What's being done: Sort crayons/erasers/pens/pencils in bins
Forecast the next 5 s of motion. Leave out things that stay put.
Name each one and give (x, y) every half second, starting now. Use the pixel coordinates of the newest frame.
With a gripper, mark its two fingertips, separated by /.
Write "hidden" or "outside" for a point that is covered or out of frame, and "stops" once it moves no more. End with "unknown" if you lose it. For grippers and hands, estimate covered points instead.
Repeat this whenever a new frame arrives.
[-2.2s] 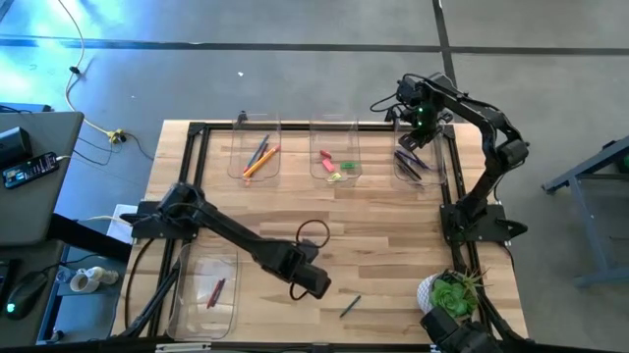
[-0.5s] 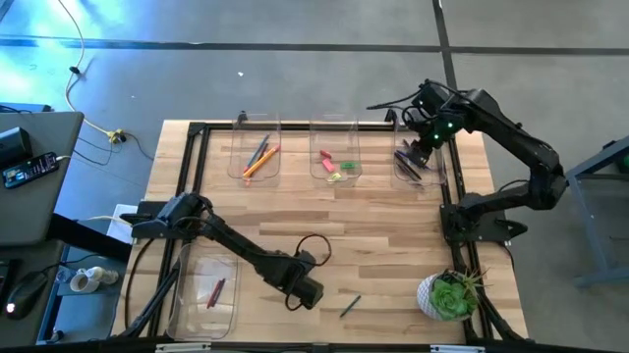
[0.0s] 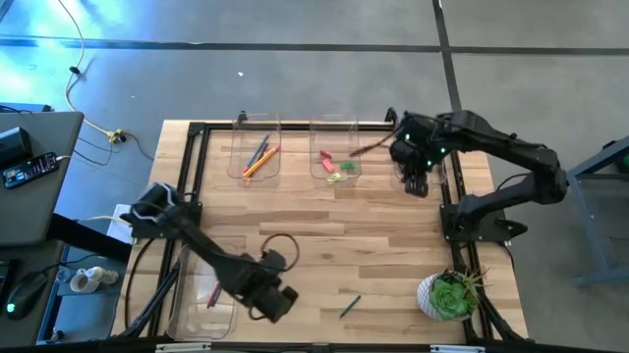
dark green crayon: (350, 306) (350, 306) (350, 306) (350, 306) (350, 306) hidden hidden hidden (286, 285) (271, 270) (262, 259)
robot's left gripper: (277, 282)/(277, 282) (224, 278)/(224, 278) (212, 294)/(212, 295) (206, 295)/(214, 301) (203, 289)/(211, 296) (205, 284)/(212, 290) (203, 284)/(208, 290) (219, 285)/(221, 293) (234, 273)/(234, 285) (248, 259)/(249, 271) (262, 253)/(263, 264)
robot's right gripper: (402, 182)/(403, 174) (397, 225)/(395, 216) (374, 278)/(369, 269) (364, 300)/(358, 292) (359, 307)/(353, 300) (358, 305)/(355, 300) (358, 303)/(357, 302) (351, 307)/(351, 307) (313, 297)/(313, 297) (278, 272)/(278, 272) (272, 261)/(272, 261)

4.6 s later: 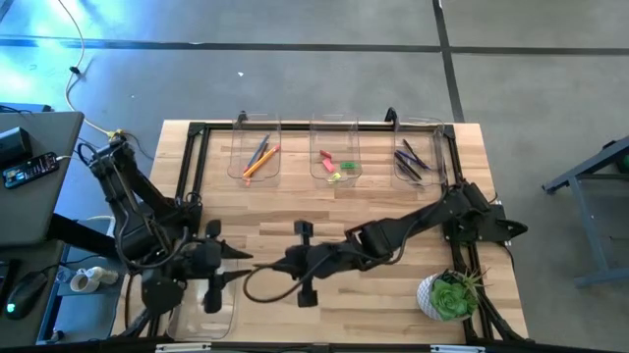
dark green crayon: (266, 265) (261, 258) (261, 258) (259, 258) hidden hidden hidden (228, 301) stops
robot's left gripper: (253, 258)/(253, 270) (264, 257)/(264, 268) (269, 256)/(269, 260) (259, 256)/(259, 257) (211, 264)/(211, 265) (216, 281)/(215, 292) (274, 249)/(272, 255) (257, 219)/(257, 219) (246, 215)/(246, 215) stops
robot's right gripper: (275, 268)/(275, 268) (272, 259)/(272, 259) (272, 258)/(272, 258) (273, 261)/(273, 251) (283, 259)/(284, 244) (294, 243)/(296, 228) (356, 183)/(359, 169) (391, 177)/(394, 167) (393, 190)/(396, 181) (389, 195)/(392, 188) (389, 193)/(393, 186)

